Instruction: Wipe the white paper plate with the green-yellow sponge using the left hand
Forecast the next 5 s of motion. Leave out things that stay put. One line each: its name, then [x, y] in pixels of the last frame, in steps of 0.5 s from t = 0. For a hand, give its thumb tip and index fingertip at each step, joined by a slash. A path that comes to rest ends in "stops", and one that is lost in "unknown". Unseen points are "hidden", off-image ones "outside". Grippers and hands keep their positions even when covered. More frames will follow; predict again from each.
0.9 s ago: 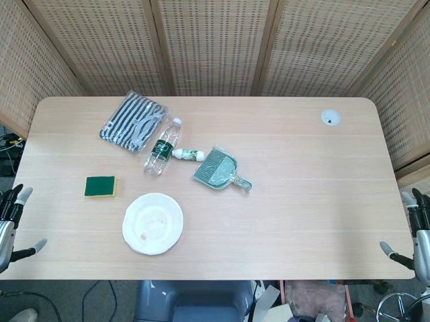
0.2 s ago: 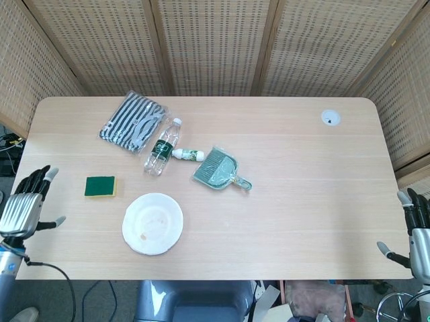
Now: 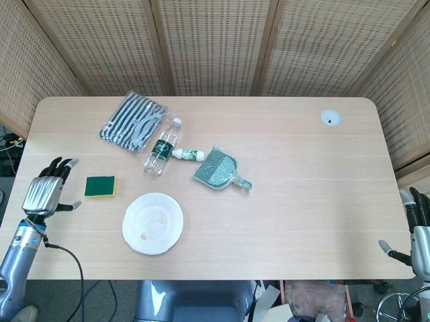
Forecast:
green-yellow sponge: [101, 187] [101, 187] [101, 187] [106, 184] [139, 211] [150, 234] [149, 232] [148, 230] [146, 228] [142, 225] [141, 222]
left robot hand: [80, 203]/[78, 160] [100, 199]/[105, 169] [105, 199]/[109, 172] [110, 196]/[114, 171] [139, 224]/[148, 199] [148, 247]/[159, 223] [148, 244]/[158, 221] [147, 242]/[154, 219] [145, 240]/[152, 216] [142, 237]/[148, 215] [142, 235]/[146, 211]

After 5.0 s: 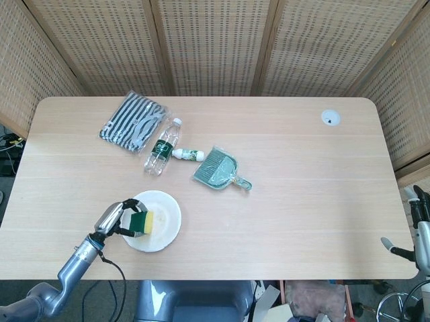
green-yellow sponge: [141, 222] [144, 224] [145, 227] [146, 226] [146, 222] [145, 221] [145, 224] [145, 227] [145, 228] [142, 211] [114, 192]
left robot hand: [142, 235]/[146, 211] [145, 236]/[150, 213] [145, 239]/[151, 215] [146, 239]/[152, 215] [146, 235]/[150, 211] [146, 233]/[149, 210] [146, 236]/[150, 213] [147, 239]/[150, 216] [147, 240]/[151, 217] [142, 225]/[144, 200] [119, 203]/[124, 181]

